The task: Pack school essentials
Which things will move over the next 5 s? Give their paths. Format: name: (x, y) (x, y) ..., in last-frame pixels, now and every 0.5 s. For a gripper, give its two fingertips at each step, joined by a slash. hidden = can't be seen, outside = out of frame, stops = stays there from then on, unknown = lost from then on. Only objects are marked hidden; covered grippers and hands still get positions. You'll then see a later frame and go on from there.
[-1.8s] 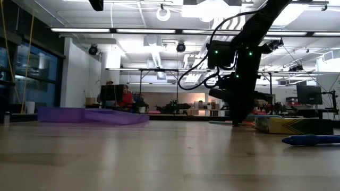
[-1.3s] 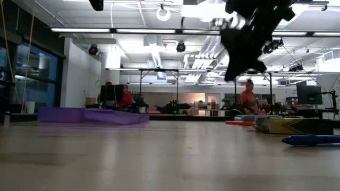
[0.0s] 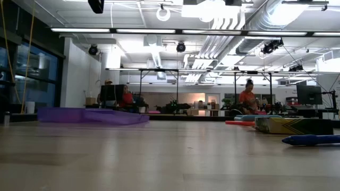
teal pencil with pink eraser: hidden hidden hidden (175, 1) (175, 1) (175, 0) (159, 2) (129, 1) (117, 5) (91, 49) (81, 89)
robot's left gripper: outside outside outside outside outside outside outside outside outside (95, 48)/(95, 48) (91, 85)/(91, 85)
robot's right gripper: outside outside outside outside outside outside outside outside outside outside outside/(201, 1)

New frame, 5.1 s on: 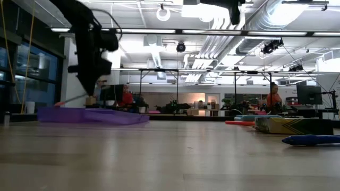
teal pencil with pink eraser: (80, 97) (87, 110) (86, 112) (86, 116) stops
robot's left gripper: (90, 92)/(90, 92) (88, 111)/(88, 111) (86, 111)/(88, 111) (92, 104)/(96, 104) (125, 28)/(127, 21) outside outside outside outside outside outside
robot's right gripper: outside/(201, 0) (202, 2)/(202, 2) (202, 2)/(202, 2) (201, 2)/(201, 2) (201, 2)/(201, 2) (201, 1)/(201, 1) (201, 1)/(201, 1) outside outside outside/(219, 2) (317, 46)/(286, 61)

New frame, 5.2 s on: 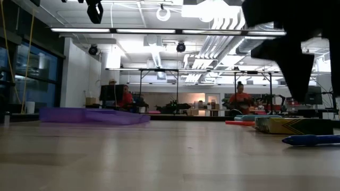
blue pen: (314, 140) (314, 140) (314, 140) (311, 139) (254, 54) (185, 12) (182, 5) (176, 7) (166, 7) (163, 2) hidden
robot's left gripper: outside outside outside outside outside outside outside outside (157, 5)/outside (166, 3)/outside outside
robot's right gripper: (332, 96)/(296, 100) (339, 135)/(299, 128) outside/(313, 146) (324, 143)/(320, 142) (233, 48)/(233, 49) (183, 2)/(183, 2) outside (171, 2)/(171, 2) outside outside outside

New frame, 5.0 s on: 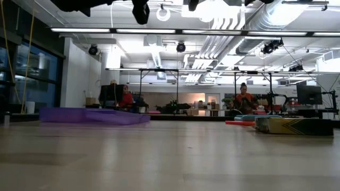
blue pen: hidden hidden hidden hidden hidden hidden hidden (108, 19) (97, 52) (86, 84) (77, 110)
robot's left gripper: outside outside outside outside outside outside outside (104, 34)/(104, 33) (81, 95)/(82, 95) (75, 111)/(75, 111) (75, 112)/(76, 112)

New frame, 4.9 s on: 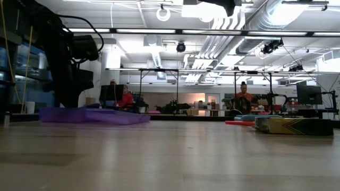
red marker: (242, 123) (242, 123) (242, 123) (242, 123) (242, 123) (242, 123) (242, 123) (242, 123) (242, 123) (242, 123) (237, 116)
robot's left gripper: (75, 112)/(76, 112) (77, 106)/(82, 107) (116, 35)/(121, 28) outside outside outside outside stops
robot's right gripper: outside outside outside outside outside outside (204, 28)/(211, 35) (218, 97)/(226, 98) (222, 113)/(230, 113) (223, 119)/(231, 118) (226, 123)/(233, 122)

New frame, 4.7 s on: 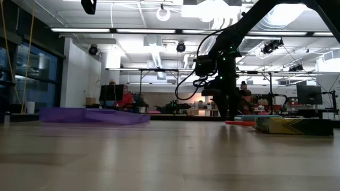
red marker: (242, 123) (234, 111) (226, 100) (218, 88) (200, 59) (181, 30) (163, 2) (158, 2) (153, 2) (137, 2) (114, 2)
robot's left gripper: outside outside outside outside outside outside (145, 0)/outside outside outside outside outside
robot's right gripper: (224, 119)/(231, 118) (226, 123)/(233, 123) (227, 123)/(228, 123) (202, 80)/(202, 80) outside outside outside outside outside outside outside

